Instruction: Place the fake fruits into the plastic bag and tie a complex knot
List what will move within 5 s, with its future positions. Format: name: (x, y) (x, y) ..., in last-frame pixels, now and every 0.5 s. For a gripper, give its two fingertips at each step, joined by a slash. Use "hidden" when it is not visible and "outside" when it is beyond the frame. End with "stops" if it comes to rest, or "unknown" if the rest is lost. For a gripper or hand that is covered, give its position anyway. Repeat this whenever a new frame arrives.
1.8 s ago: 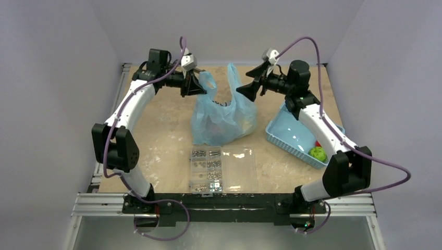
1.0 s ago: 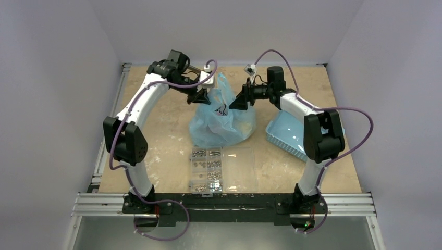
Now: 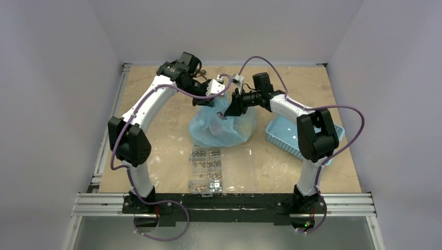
robot's left gripper: (215, 105)/(215, 106) (202, 88)/(206, 100) (207, 86)/(210, 89) (223, 108)/(223, 108) (222, 107)/(222, 107) (223, 99)/(223, 99) (230, 103)/(230, 103) (216, 94)/(219, 104) (227, 103)/(227, 103) (232, 103)/(232, 103) (231, 95)/(232, 99)

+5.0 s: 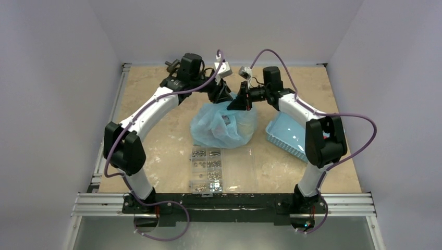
robot's left gripper: (231, 92)/(233, 98) (207, 68)/(213, 78) (214, 82)/(214, 83) (220, 80)/(220, 80) (227, 118)/(227, 118) (217, 106)/(217, 106) (222, 104)/(222, 104) (223, 105)/(223, 105) (225, 106)/(225, 106) (233, 97)/(233, 97) (231, 105)/(231, 105)
robot's right gripper: (227, 109)/(227, 109) (227, 106)/(227, 106) (226, 110)/(226, 110) (225, 108)/(225, 107) (223, 105)/(223, 105) (226, 106)/(226, 106) (225, 107)/(226, 105) (244, 77)/(245, 76) (234, 112)/(237, 109) (218, 108)/(220, 104) (231, 106)/(233, 100)

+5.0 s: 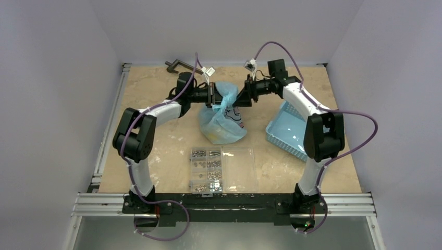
robot's left gripper: (231, 105)/(231, 105) (231, 107)/(231, 107) (231, 109)/(231, 109) (234, 113)/(234, 113) (235, 111)/(235, 111) stops
robot's right gripper: (232, 106)/(234, 101) (230, 108)/(231, 106) (228, 103)/(228, 103) (227, 104)/(228, 102) (246, 99)/(247, 98) (232, 104)/(234, 102) (224, 103)/(225, 101) (242, 101)/(245, 98) (237, 107)/(237, 106) (226, 103)/(227, 100) (232, 112)/(234, 108)

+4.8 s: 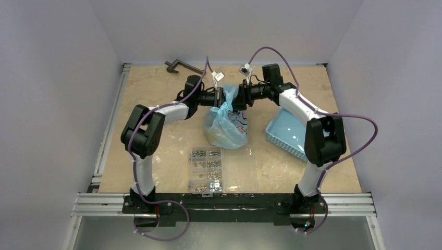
robot's left gripper: (238, 112)/(238, 112) (238, 111)/(238, 111) (238, 111)/(238, 111) (237, 112)/(238, 112) (209, 100)/(213, 100) (214, 106)/(214, 110) (220, 108)/(220, 113) (216, 99)/(218, 108) (218, 106)/(219, 111) (217, 109)/(217, 109) (202, 109)/(202, 109)
robot's right gripper: (228, 109)/(230, 106) (236, 111)/(238, 108) (234, 107)/(234, 106) (236, 108)/(236, 108) (237, 108)/(237, 108) (237, 105)/(237, 105) (236, 106)/(236, 106) (237, 106)/(237, 106) (236, 106)/(236, 106) (239, 104)/(239, 104) (254, 108)/(254, 108)

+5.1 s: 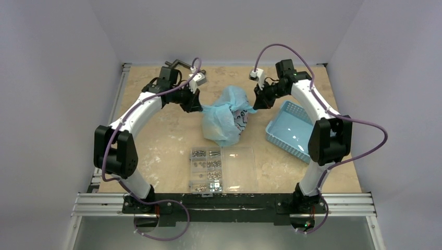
light blue plastic bag: (225, 117) (225, 117) (225, 117) (224, 117) (224, 117) (224, 117) (224, 117) (224, 115) (226, 111) (224, 105) (224, 107)
robot's left gripper: (202, 109)/(202, 109) (202, 108)/(202, 108) (204, 107)/(204, 107) (203, 106)/(204, 107) (209, 102)/(211, 106) (208, 102)/(209, 106) (211, 106)/(212, 110) (204, 106)/(204, 106) (188, 99)/(188, 99) (180, 92)/(180, 92) (180, 99)/(180, 99)
robot's right gripper: (254, 108)/(254, 108) (248, 114)/(252, 106) (242, 118)/(244, 116) (239, 115)/(241, 112) (239, 114)/(239, 114) (239, 115)/(239, 115) (239, 114)/(239, 114) (246, 113)/(246, 113) (255, 108)/(255, 108) (258, 100)/(258, 100) (261, 105)/(261, 105)

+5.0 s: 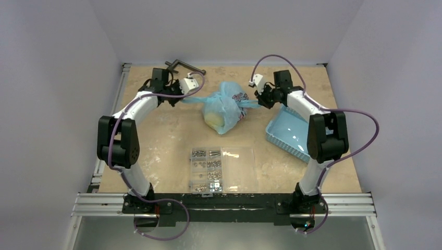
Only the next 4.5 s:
light blue plastic bag: (224, 107) (224, 110) (192, 101) (189, 104) (189, 104) (189, 103) (190, 103) (203, 105) (216, 110) (221, 114)
light blue basket: (305, 135) (305, 135) (305, 136) (309, 154) stops
green fake fruit: hidden hidden (318, 154) (328, 162) (329, 162) (329, 162) (329, 162) (329, 162) hidden hidden
robot's left gripper: (180, 98)/(180, 98) (177, 104)/(177, 104) (142, 94)/(142, 94) (155, 107)/(155, 107) (165, 105)/(165, 105) (165, 105)/(165, 105) (166, 104)/(166, 104) (169, 101)/(169, 101) (174, 103)/(174, 103) (175, 110)/(175, 110)
robot's right gripper: (262, 103)/(262, 103) (262, 109)/(262, 109) (292, 102)/(292, 102) (277, 99)/(282, 94) (225, 106)/(229, 96) (213, 104)/(218, 93) (215, 104)/(221, 90) (221, 103)/(221, 103) (247, 112)/(247, 112) (249, 114)/(249, 114)

